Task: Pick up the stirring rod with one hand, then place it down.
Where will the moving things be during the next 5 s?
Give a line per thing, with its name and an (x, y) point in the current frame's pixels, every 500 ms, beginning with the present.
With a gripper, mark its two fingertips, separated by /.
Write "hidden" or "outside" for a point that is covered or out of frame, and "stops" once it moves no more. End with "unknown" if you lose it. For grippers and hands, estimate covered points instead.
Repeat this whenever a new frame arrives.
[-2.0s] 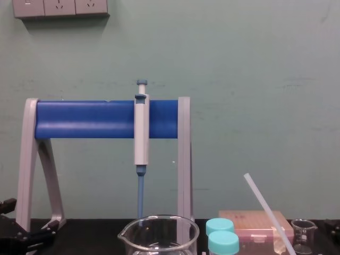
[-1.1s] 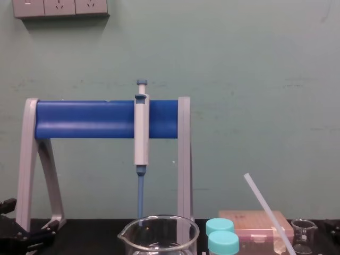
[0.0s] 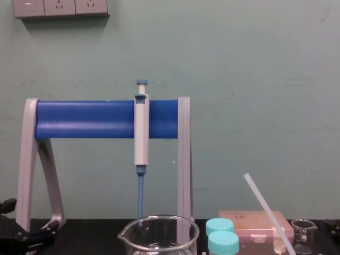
white translucent stirring rod: (282, 236) (282, 236) (282, 236) (282, 236) (282, 236) (282, 236) (282, 236) (282, 236) (282, 236) (283, 233) (285, 227)
right black gripper: (327, 225)/(339, 205) (327, 224)/(339, 204) (315, 186)/(339, 166) (287, 184)/(314, 162) (258, 182)/(289, 159) (237, 188)/(268, 165) (238, 205)/(267, 183) (242, 210)/(269, 191) (243, 208)/(266, 191) (247, 202)/(265, 190) (253, 195)/(265, 188)

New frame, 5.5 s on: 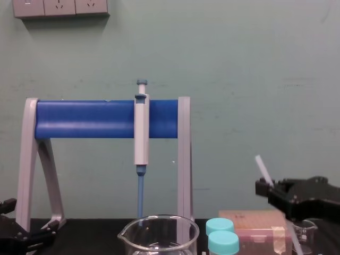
white translucent stirring rod: (286, 222) (287, 173) (294, 155) (307, 159) (309, 160) stops
right black gripper: (259, 188)/(265, 185) (263, 134)/(270, 131) (274, 114)/(281, 111) (288, 117)/(296, 114) (291, 119)/(299, 115) stops

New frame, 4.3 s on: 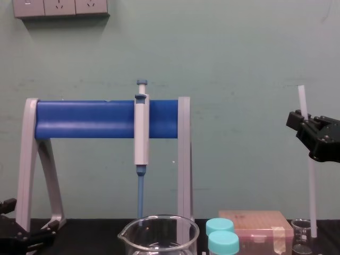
white translucent stirring rod: (309, 161) (309, 161) (309, 161) (306, 164) (301, 170) (291, 188) (288, 208) (287, 225) (287, 226) (284, 236) (284, 236)
right black gripper: (290, 120)/(298, 116) (290, 120)/(298, 116) (290, 120)/(298, 116) (285, 122)/(293, 118) (279, 127)/(286, 123) (268, 146)/(275, 143) (263, 170)/(270, 166) (261, 188)/(267, 185) (260, 190)/(267, 186) (250, 192)/(269, 181) (265, 169)/(294, 157)

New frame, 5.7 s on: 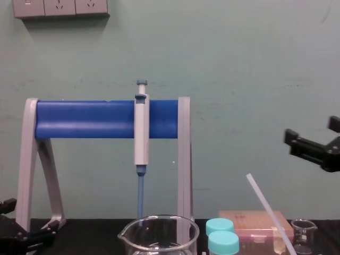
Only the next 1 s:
right black gripper: (287, 136)/(330, 123) (316, 188)/(339, 173) (314, 203)/(339, 187)

